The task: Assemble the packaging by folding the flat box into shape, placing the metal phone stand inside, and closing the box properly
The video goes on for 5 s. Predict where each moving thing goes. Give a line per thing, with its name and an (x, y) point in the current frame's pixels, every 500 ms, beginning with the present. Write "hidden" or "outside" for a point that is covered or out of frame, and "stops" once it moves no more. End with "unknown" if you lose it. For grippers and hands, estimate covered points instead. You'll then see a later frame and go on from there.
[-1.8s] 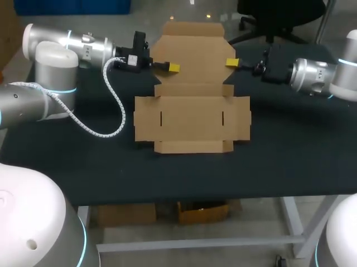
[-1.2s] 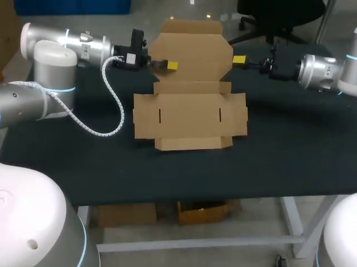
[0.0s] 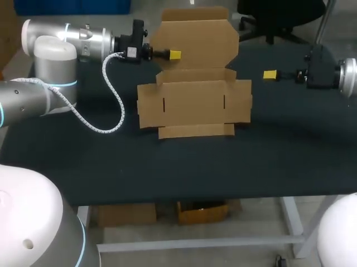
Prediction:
brown cardboard box: (195, 76) (195, 76) (195, 76) (197, 76) (199, 75) (200, 76) (200, 78) (200, 80) (200, 81) stops
robot's left gripper: (176, 53) (176, 53) (176, 53) (176, 53) (180, 53) (182, 54) (182, 59) (182, 61) (182, 63) (181, 67) (182, 70)
robot's right gripper: (268, 75) (270, 78) (265, 78) (283, 94) (287, 113) (287, 120) (283, 124) (268, 128) (263, 130) (256, 131) (251, 131)

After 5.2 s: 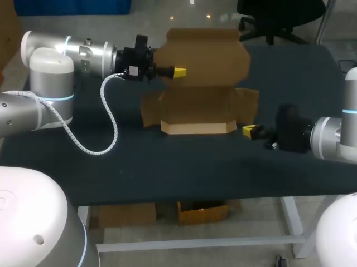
robot's right gripper: (249, 130) (241, 131) (238, 132) (225, 135) (216, 135) (210, 133) (205, 134) (202, 134) stops

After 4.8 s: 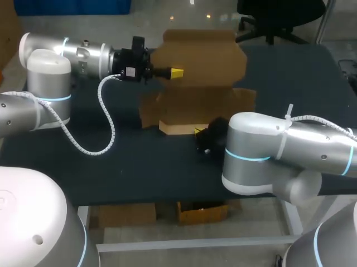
brown cardboard box: (198, 84) (198, 84) (198, 84) (199, 87) (199, 89) (199, 92) stops
robot's left gripper: (178, 71) (178, 71) (179, 72) (179, 78) (179, 82) (179, 86) (179, 90) stops

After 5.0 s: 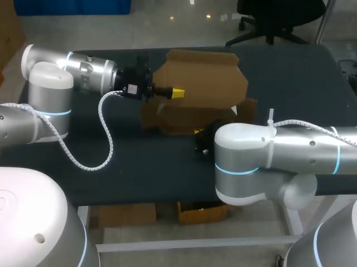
robot's right gripper: (200, 132) (200, 132) (200, 132) (200, 132) (204, 133) (218, 138) (234, 140) (249, 139) (261, 137) (270, 136) (275, 137)

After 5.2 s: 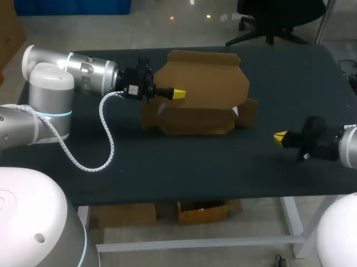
robot's right gripper: (280, 137) (280, 135) (276, 129) (266, 120) (258, 117) (255, 115) (254, 116) (254, 118) (253, 120) (251, 122) (250, 122)

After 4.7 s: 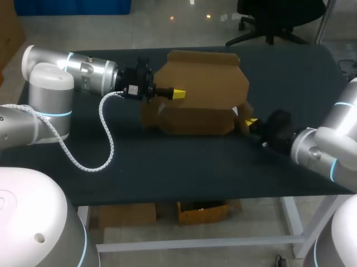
robot's right gripper: (251, 122) (248, 122) (245, 123) (245, 125) (245, 127) (243, 127) (239, 128) (238, 127) (235, 128) (234, 131) (229, 134)

